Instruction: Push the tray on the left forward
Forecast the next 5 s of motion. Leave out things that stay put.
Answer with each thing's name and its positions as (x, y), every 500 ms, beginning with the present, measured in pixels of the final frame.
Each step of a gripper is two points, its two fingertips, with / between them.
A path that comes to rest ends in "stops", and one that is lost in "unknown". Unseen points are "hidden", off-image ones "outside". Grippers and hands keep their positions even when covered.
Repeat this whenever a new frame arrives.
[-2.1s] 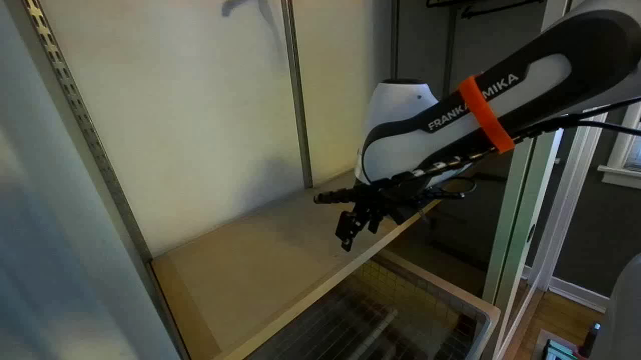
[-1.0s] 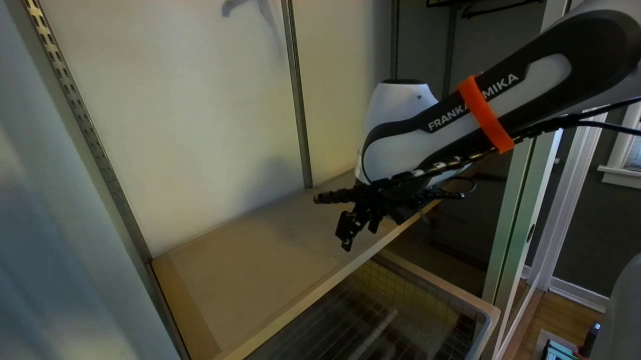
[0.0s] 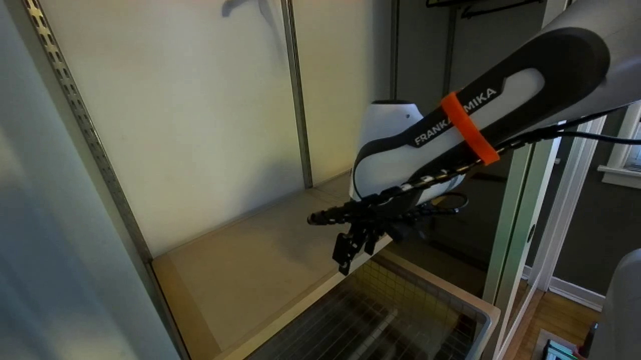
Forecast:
gripper: (367, 254)/(345, 273) (367, 309)/(345, 331) (378, 334)/(354, 356) (378, 334)/(354, 356) (387, 320)/(367, 344) (431, 282)/(412, 302) (471, 278)/(446, 292) (487, 290)/(457, 302) (490, 289)/(457, 298) (493, 287)/(460, 297) (517, 287)/(488, 306)

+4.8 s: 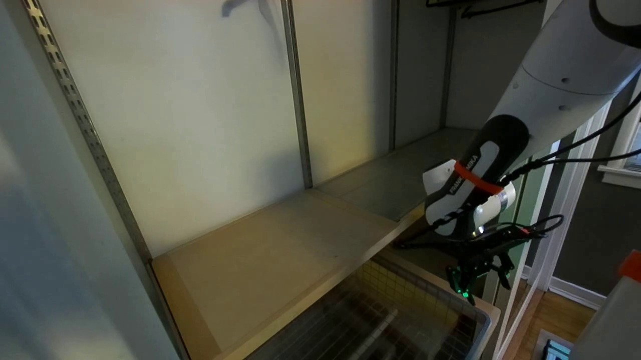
wire basket tray: (369, 324) (369, 324) (369, 324) (369, 324) (361, 321) (343, 315) (322, 308) (302, 302) stops
gripper: (505, 287)/(474, 302) (532, 290)/(508, 315) (530, 296)/(509, 323) (529, 302)/(510, 330) (510, 303)/(491, 329) (474, 296)/(455, 316) (439, 294)/(418, 307) (403, 283)/(381, 294) (397, 287)/(376, 297) (418, 302)/(398, 317) (445, 319)/(429, 341)

